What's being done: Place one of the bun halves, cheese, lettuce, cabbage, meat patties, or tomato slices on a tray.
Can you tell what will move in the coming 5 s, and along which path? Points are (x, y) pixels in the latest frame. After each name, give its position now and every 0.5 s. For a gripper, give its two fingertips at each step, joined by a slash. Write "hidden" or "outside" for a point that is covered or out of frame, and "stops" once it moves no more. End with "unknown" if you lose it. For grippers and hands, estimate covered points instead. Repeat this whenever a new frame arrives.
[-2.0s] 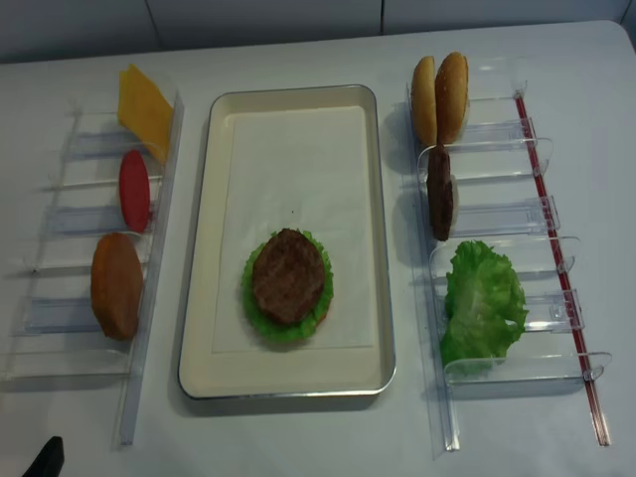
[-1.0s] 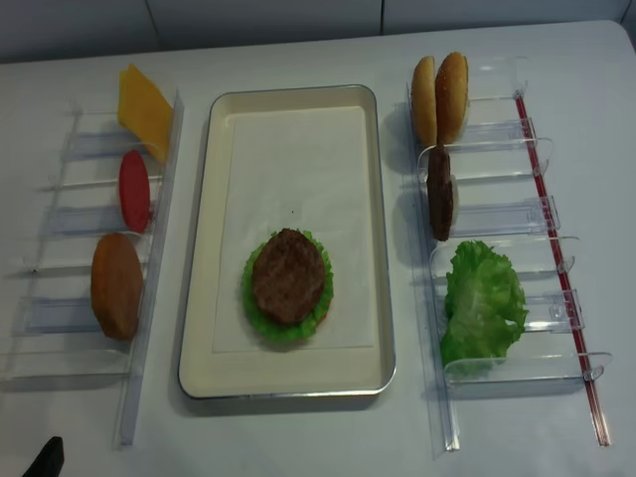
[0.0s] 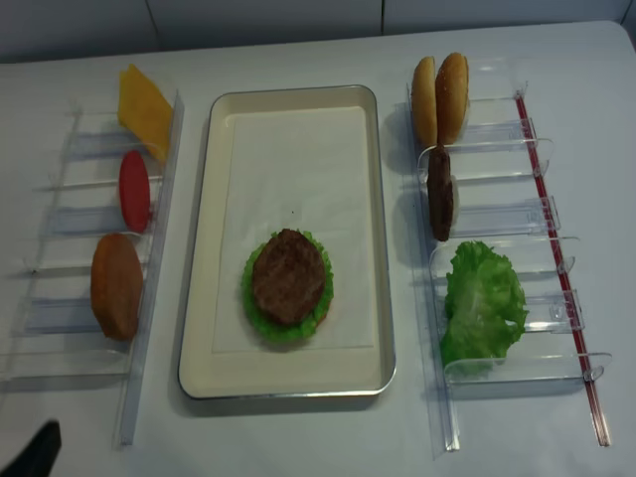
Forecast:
black gripper: (56, 421)/(53, 430) (61, 247)/(58, 247) (87, 126)/(82, 119) (126, 57)/(121, 45) (141, 61)/(140, 42) (153, 73)/(160, 44) (148, 74)/(153, 44) (155, 80)/(158, 49) (161, 86)/(164, 54) (164, 86)/(166, 54) (163, 83)/(165, 49)

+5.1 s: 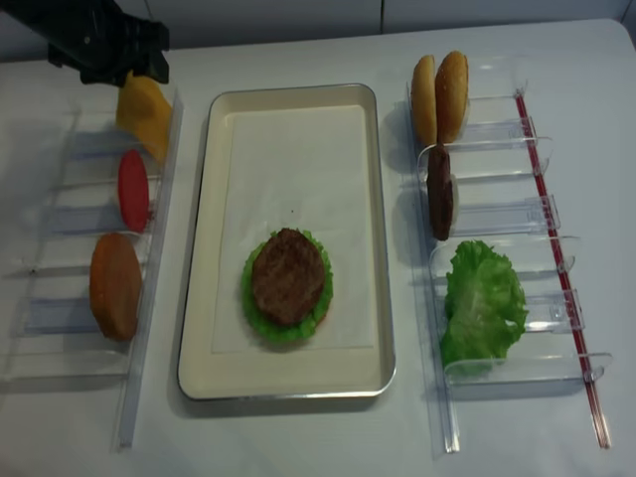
orange cheese slice: (145, 114) (146, 115) (147, 114) (142, 101) (133, 67) (137, 42) (194, 73) (243, 137) (272, 183) (291, 226) (296, 247)
black gripper: (163, 82)/(165, 49) (155, 94)/(164, 57) (143, 104)/(161, 64) (131, 92)/(151, 56) (120, 53)/(136, 31) (122, 23)/(133, 11) (181, 52)/(190, 37) (235, 118)/(240, 97) (263, 171)/(255, 157) (281, 215)/(268, 208) (286, 235)/(274, 229)

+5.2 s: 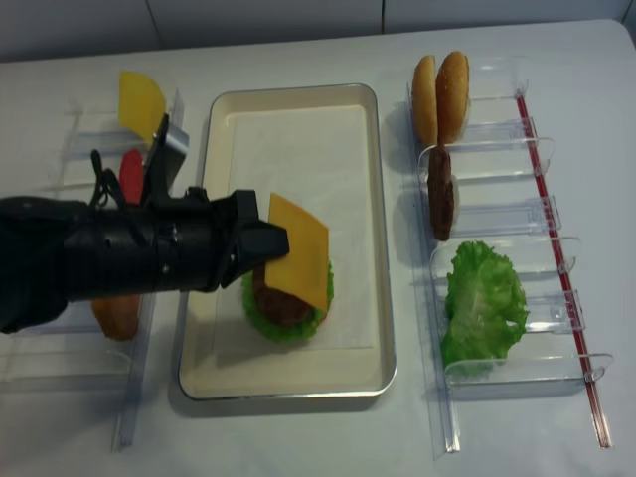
orange cheese slice: (297, 253) (297, 261) (292, 265) (289, 267) (288, 269) stops
black gripper: (287, 241)/(275, 236) (287, 250)/(277, 244) (278, 255)/(271, 250) (272, 257)/(267, 253) (277, 257)/(263, 259) (285, 256)/(257, 267) (283, 244)/(252, 257) (238, 214)/(211, 209) (193, 183)/(171, 162) (146, 147)/(128, 136) (97, 104)/(84, 131)

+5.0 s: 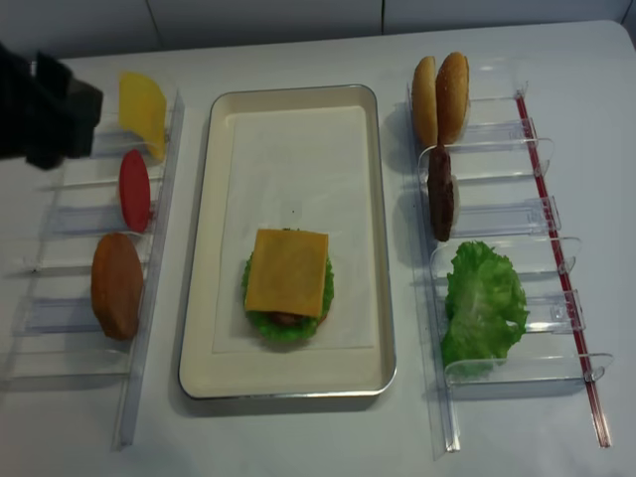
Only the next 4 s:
black gripper: (97, 104)/(84, 131) outside outside (45, 431)/(0, 429) (61, 456)/(0, 450) (63, 454)/(0, 445) (61, 450)/(0, 440) (52, 442)/(0, 435) (42, 434)/(0, 429)

